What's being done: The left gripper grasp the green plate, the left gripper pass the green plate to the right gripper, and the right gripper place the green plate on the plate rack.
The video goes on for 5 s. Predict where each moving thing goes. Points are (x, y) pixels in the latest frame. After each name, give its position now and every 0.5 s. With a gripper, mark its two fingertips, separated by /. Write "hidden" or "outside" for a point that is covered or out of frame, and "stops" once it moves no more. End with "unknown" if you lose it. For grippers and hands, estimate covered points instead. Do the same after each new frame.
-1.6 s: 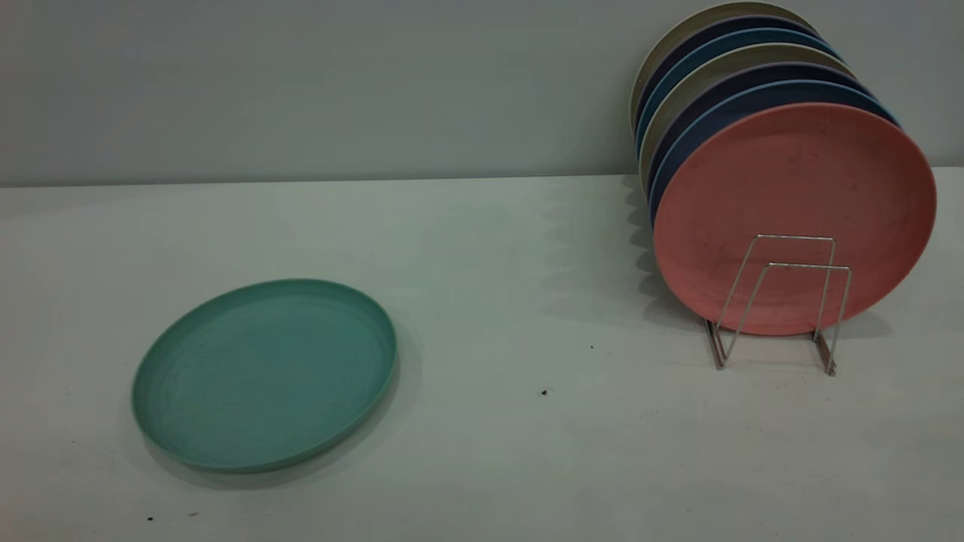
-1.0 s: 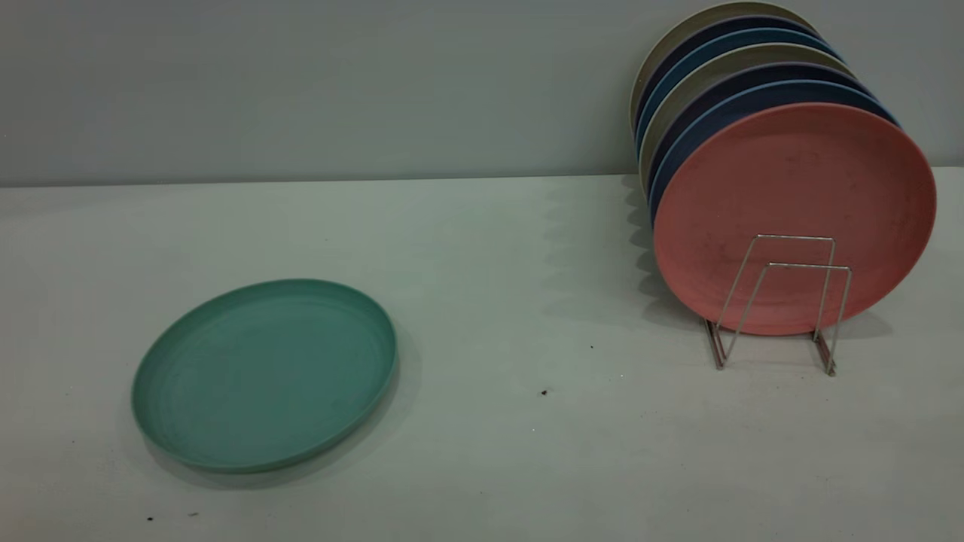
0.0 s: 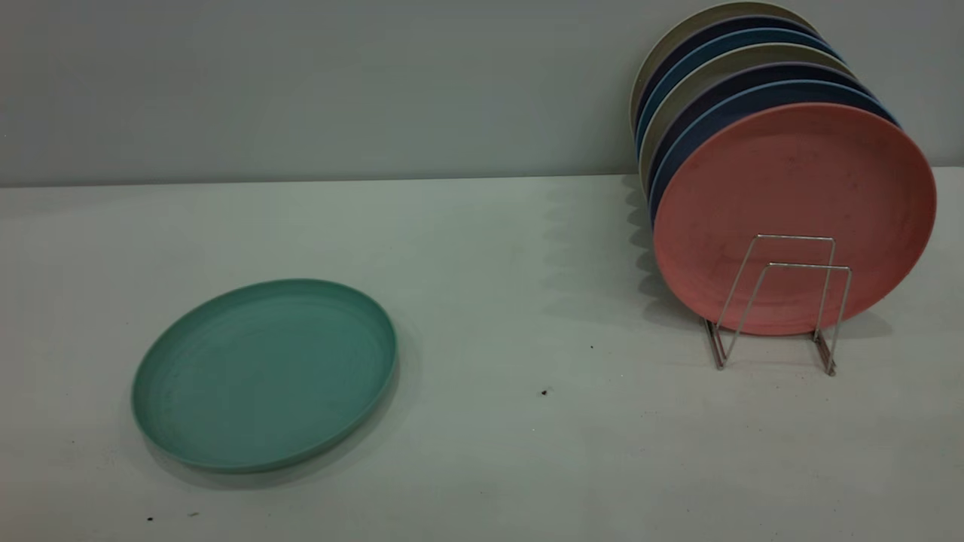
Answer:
green plate: (265, 375) (265, 375) (265, 375) (265, 375) (265, 375) (265, 375) (273, 368) (293, 351) (322, 326) (352, 301) (408, 301)
robot's left gripper: outside outside outside (106, 339)/(169, 309) (69, 401)/(127, 363) (130, 429)/(177, 389) (150, 416)/(176, 394) (161, 401)/(165, 397) (170, 381)/(171, 380) (228, 314)/(229, 314) (277, 287)/(278, 286)
robot's right gripper: outside outside outside outside outside outside outside outside outside (844, 155)/(873, 170) (733, 213)/(755, 227)

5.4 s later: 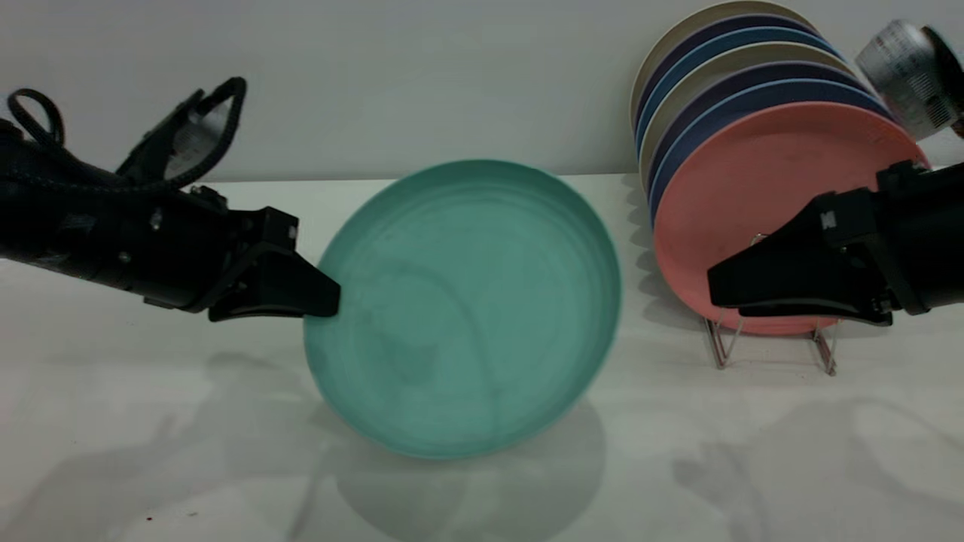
green plate: (462, 309) (471, 304) (490, 295) (495, 293) (509, 286) (480, 289) (484, 291) (537, 299) (591, 307) (705, 333) (817, 314)
robot's left gripper: (330, 300)/(331, 299) (337, 299)/(338, 299) (351, 291)/(352, 290) (355, 289)/(356, 288) (366, 278)/(368, 276) (380, 296)/(402, 271) (328, 329)/(352, 294) (237, 387)/(262, 349) (128, 378)/(178, 360) (16, 375)/(79, 372) (26, 367)/(89, 363)
robot's right gripper: (716, 287)/(737, 297) (653, 280)/(673, 288) (601, 296)/(623, 304) (598, 305)/(611, 311) (615, 309)/(621, 312) (603, 308)/(607, 310) (605, 310)/(609, 311) (657, 276)/(660, 278) (696, 301)/(699, 301) (813, 281)/(814, 276) (917, 238)/(918, 232)

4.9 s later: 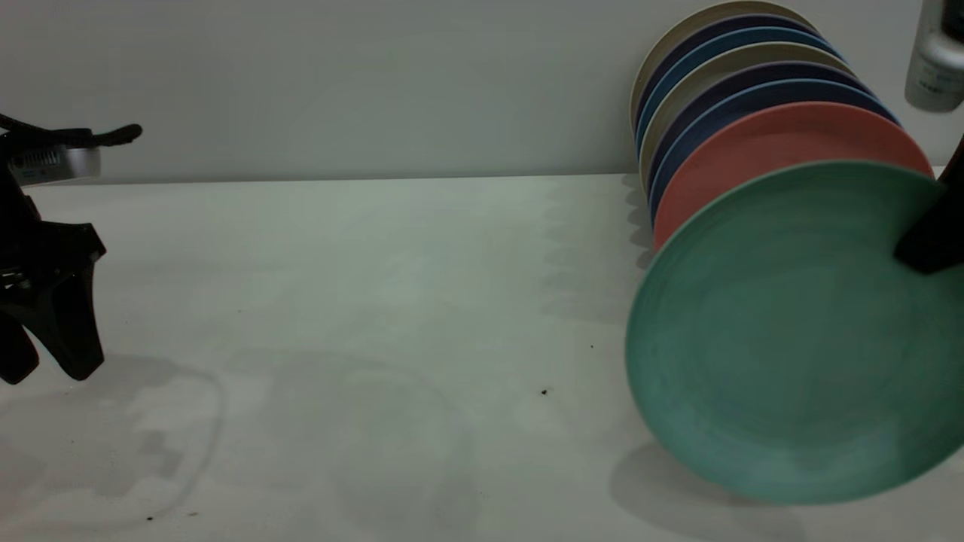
green plate: (813, 333) (837, 219) (853, 166) (865, 123) (865, 107) (859, 94) (843, 123) (830, 161) (818, 208) (813, 232) (811, 242)
robot's left gripper: (26, 367)/(89, 363) (29, 363)/(92, 359) (36, 360)/(99, 355) (36, 360)/(99, 355) (40, 355)/(102, 350) (42, 351)/(104, 346) (42, 351)/(105, 346) (42, 351)/(104, 347) (42, 351)/(104, 347) (42, 351)/(104, 347) (43, 343)/(104, 340)
robot's right gripper: (910, 252)/(911, 245) (926, 129)/(926, 122) outside (948, 45)/(948, 38) (956, 29)/(956, 22) outside (920, 33)/(921, 26) (898, 83)/(898, 77) (880, 116)/(881, 106) (868, 150)/(873, 118) (863, 135)/(892, 119)

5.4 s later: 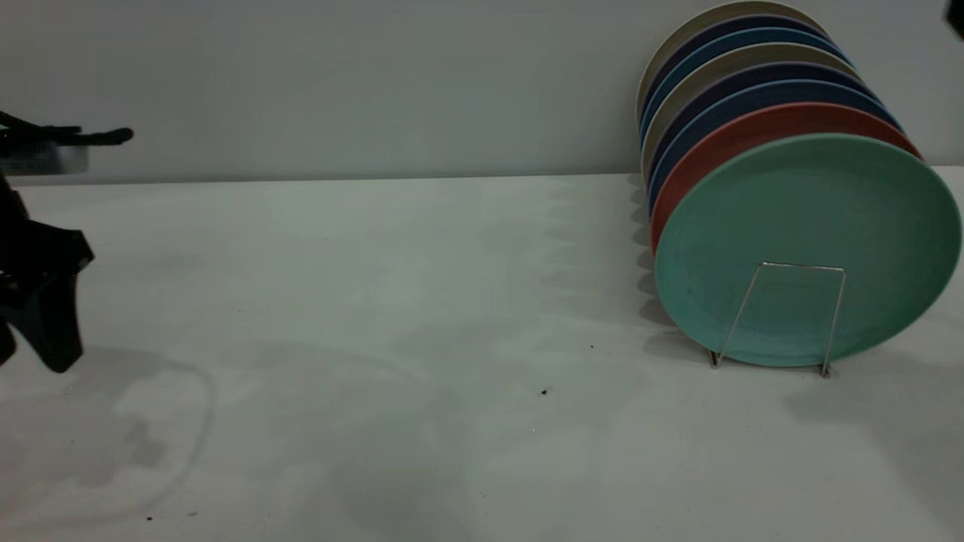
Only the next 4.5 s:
robot's left gripper: (3, 352)/(67, 355) outside outside outside outside outside outside outside outside outside

